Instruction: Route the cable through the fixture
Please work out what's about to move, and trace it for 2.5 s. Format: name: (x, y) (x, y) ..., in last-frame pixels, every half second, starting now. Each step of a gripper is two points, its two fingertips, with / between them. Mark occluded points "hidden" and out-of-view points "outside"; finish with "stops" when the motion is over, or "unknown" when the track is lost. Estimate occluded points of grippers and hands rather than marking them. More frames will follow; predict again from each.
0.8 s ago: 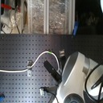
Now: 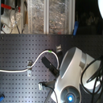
robot gripper: (58, 71)/(60, 69) (57, 70)/(60, 68) (57, 69)/(60, 67) (57, 68)/(60, 66) (55, 67)/(58, 65) (52, 66)/(56, 64)

